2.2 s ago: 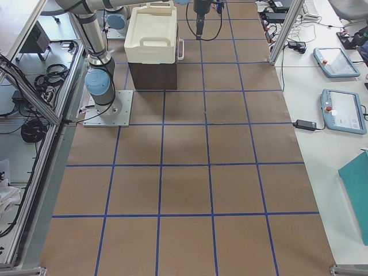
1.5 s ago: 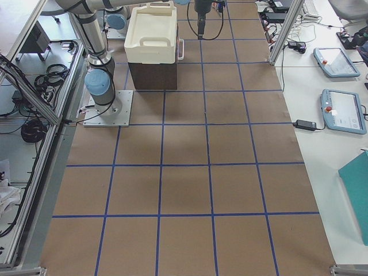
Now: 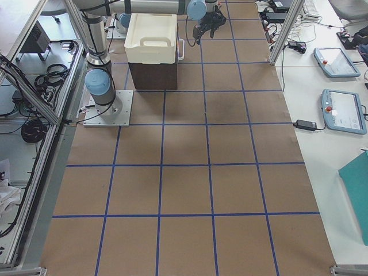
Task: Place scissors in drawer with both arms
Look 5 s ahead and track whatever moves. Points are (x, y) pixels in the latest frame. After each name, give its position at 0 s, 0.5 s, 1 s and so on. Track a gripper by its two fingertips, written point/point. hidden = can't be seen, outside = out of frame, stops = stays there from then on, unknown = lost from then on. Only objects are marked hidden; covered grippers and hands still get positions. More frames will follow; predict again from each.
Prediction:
robot's left gripper: outside (221, 2)/(210, 3) (221, 6)/(211, 7) (220, 9)/(210, 9) (220, 9)/(210, 9) (219, 10)/(211, 10) (219, 10)/(211, 10) (218, 10)/(213, 11) (218, 10)/(214, 11) (218, 9)/(214, 9) (219, 6)/(214, 6)
robot's right gripper: (209, 40)/(196, 44) (206, 44)/(192, 45) (203, 48)/(189, 47) (200, 51)/(186, 48) (197, 51)/(184, 47) (195, 51)/(182, 47) (194, 54)/(181, 49) (194, 55)/(181, 50) (193, 56)/(181, 51) (195, 55)/(182, 52) (199, 53)/(186, 52)

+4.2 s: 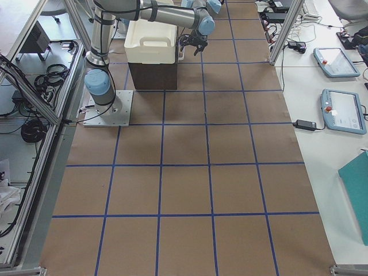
wooden drawer with white handle: (162, 53) (165, 53) (168, 53) (171, 53) (174, 53) (179, 53) (182, 53) (185, 53) (186, 53) (188, 53) (190, 53)
robot's left gripper: (218, 10)/(214, 10) (219, 9)/(214, 9) (219, 5)/(214, 5) (218, 2)/(214, 2) outside outside outside stops
robot's right gripper: (194, 56)/(181, 51) (196, 55)/(184, 52) (200, 53)/(187, 52) (204, 52)/(191, 51) (208, 51)/(195, 51) (211, 51)/(198, 51) (213, 53)/(201, 53) (217, 52)/(204, 53) (218, 52)/(206, 53) (220, 52)/(207, 53) (221, 53)/(209, 54)

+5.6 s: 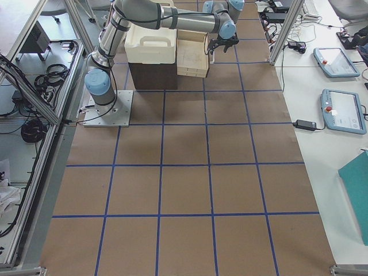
orange-handled scissors: hidden hidden hidden hidden hidden hidden (196, 27) (195, 36) (194, 40) (193, 43) (191, 45)
robot's left gripper: outside outside outside outside (193, 12)/(187, 11) (199, 22)/(193, 22) (200, 32)/(194, 31) (197, 40)/(192, 39) (196, 43)/(191, 42) (196, 45)/(191, 45) (194, 47)/(189, 47)
robot's right gripper: (224, 53)/(211, 54) (224, 52)/(212, 54) (223, 45)/(211, 47) (226, 40)/(215, 46) (220, 40)/(212, 48) (215, 28)/(211, 39) (212, 25)/(208, 36) (209, 24)/(205, 35) stops

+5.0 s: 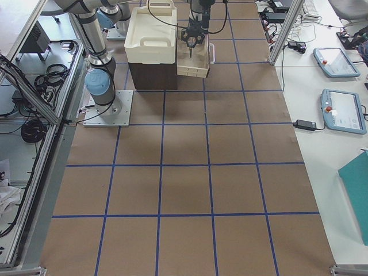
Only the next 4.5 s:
robot's left gripper: (194, 48)/(189, 47) (193, 49)/(187, 48) (193, 49)/(186, 48) (198, 45)/(185, 44) (205, 22)/(191, 23) outside/(193, 1) outside outside outside outside
robot's right gripper: (207, 23)/(206, 34) (206, 22)/(205, 33) (205, 21)/(204, 32) (201, 22)/(201, 34) (199, 25)/(199, 37) (198, 26)/(199, 37) (198, 26)/(199, 37) (198, 26)/(199, 38) (198, 27)/(199, 38) (197, 31)/(198, 41)

